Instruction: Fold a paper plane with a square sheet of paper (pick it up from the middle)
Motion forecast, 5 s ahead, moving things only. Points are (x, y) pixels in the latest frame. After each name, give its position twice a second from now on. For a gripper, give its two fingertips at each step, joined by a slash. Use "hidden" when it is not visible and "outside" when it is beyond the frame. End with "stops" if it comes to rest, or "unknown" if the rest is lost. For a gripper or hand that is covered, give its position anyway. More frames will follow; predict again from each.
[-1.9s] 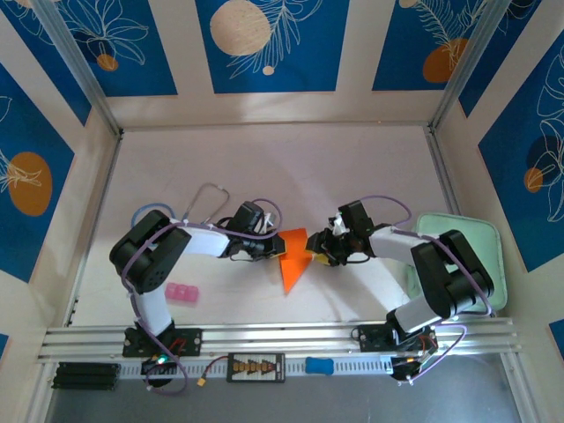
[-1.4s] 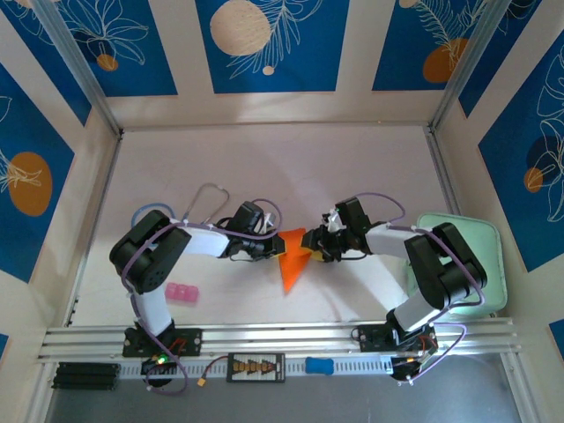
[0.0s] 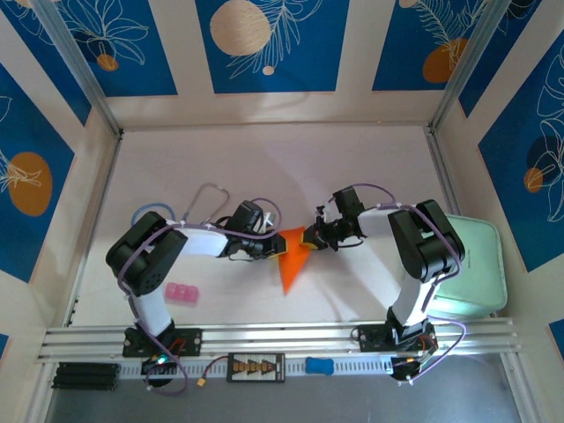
robot's left gripper: (282, 251)/(286, 249) (282, 252)/(290, 254) (287, 269)/(297, 276) (281, 267)/(287, 272) (281, 265)/(287, 271) stops

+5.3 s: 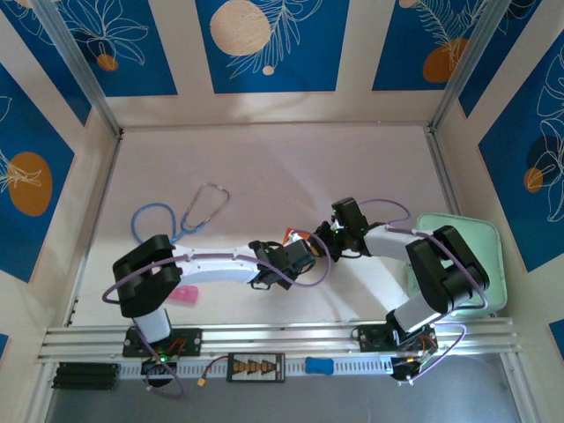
robot's right gripper: (307, 245)/(308, 247) (320, 230)/(329, 240) (321, 238)/(330, 247) (305, 245)/(313, 252) (306, 249)/(307, 250) (304, 246)/(304, 246) (303, 245)/(303, 246) (302, 245)/(304, 247) (309, 238)/(317, 245) (310, 244)/(315, 248) (305, 253)/(306, 254)

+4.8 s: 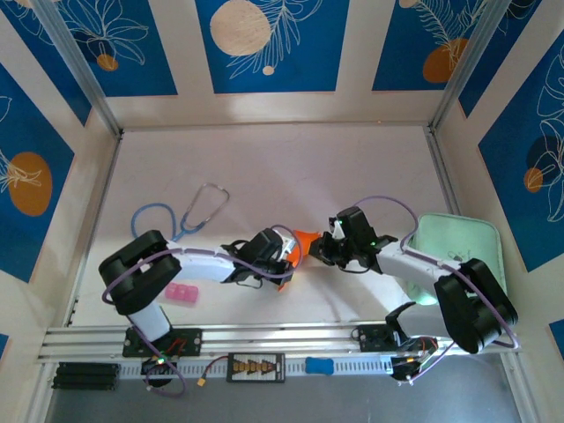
robot's right gripper: (309, 252)/(312, 253) (302, 255)/(303, 255) (312, 260)/(313, 261) (298, 263)/(298, 263) (298, 259)/(298, 259) (302, 252)/(302, 252) (296, 256)/(296, 257) stops

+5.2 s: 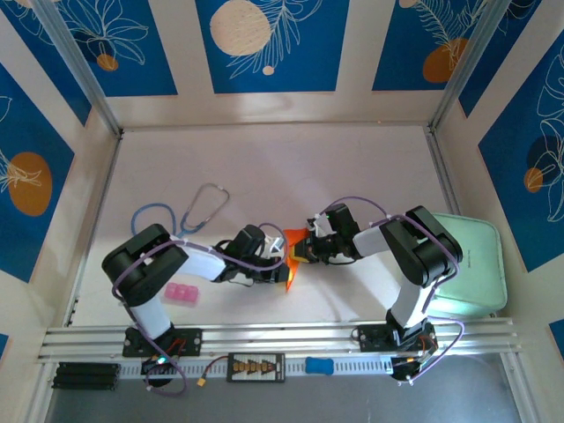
robot's left gripper: (290, 279)/(291, 279) (289, 284)/(289, 284) (289, 285)/(289, 285) (288, 288)/(288, 289) (287, 291)/(288, 291) (282, 288)/(282, 288) (298, 275)/(298, 275) (292, 282)/(292, 282) (285, 297)/(286, 297) (295, 273)/(296, 273) (296, 272)/(296, 272)

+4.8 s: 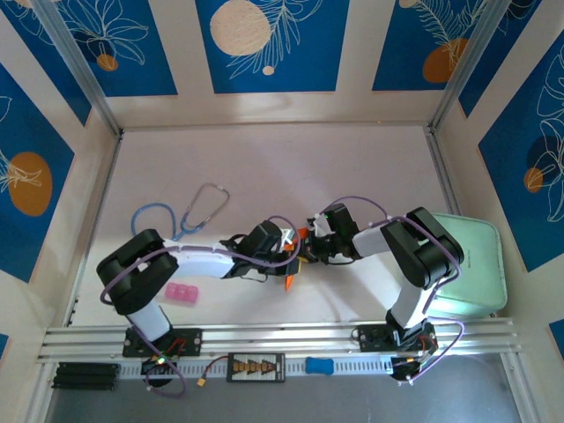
robot's left gripper: (298, 267)/(298, 267) (295, 275)/(295, 275) (283, 294)/(283, 294) (284, 271)/(284, 271) (292, 268)/(293, 268) stops
robot's right gripper: (293, 255)/(293, 255) (293, 255)/(293, 255) (293, 255)/(293, 255) (293, 254)/(294, 254) (294, 254)/(294, 254) (302, 244)/(302, 245) (298, 252)/(298, 252) (298, 256)/(298, 256) (307, 244)/(307, 244) (321, 228)/(321, 228) (315, 218)/(316, 218)

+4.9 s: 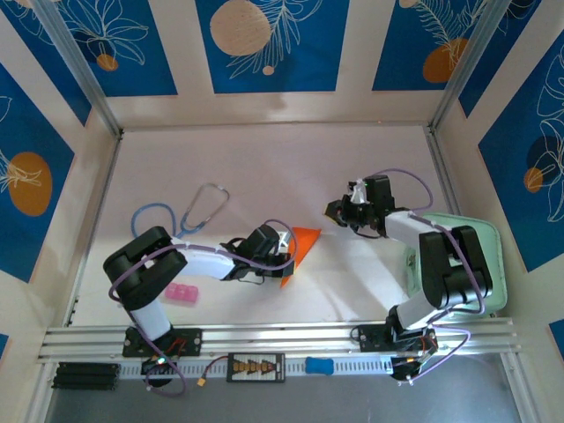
orange folded paper: (298, 250) (296, 251) (294, 254) (293, 256) (293, 257) (292, 259) (287, 265) (284, 269) (283, 269) (283, 267) (286, 262)
robot's left gripper: (292, 270)/(293, 270) (292, 270)/(293, 270) (296, 265)/(297, 266) (300, 267)/(300, 267) (300, 268)/(301, 268) (300, 268)/(301, 268) (289, 280)/(289, 280) (287, 282)/(288, 282) (288, 281)/(288, 281) (284, 284)/(284, 284) (275, 278)/(275, 278)
robot's right gripper: (324, 213)/(324, 213) (310, 240)/(311, 241) (311, 241)/(311, 241) (310, 241)/(311, 242) (305, 232)/(305, 232) (305, 248)/(305, 248) (306, 247)/(306, 247) (308, 239)/(308, 239) (296, 259)/(296, 259) (297, 257)/(297, 257) (299, 251)/(299, 251)

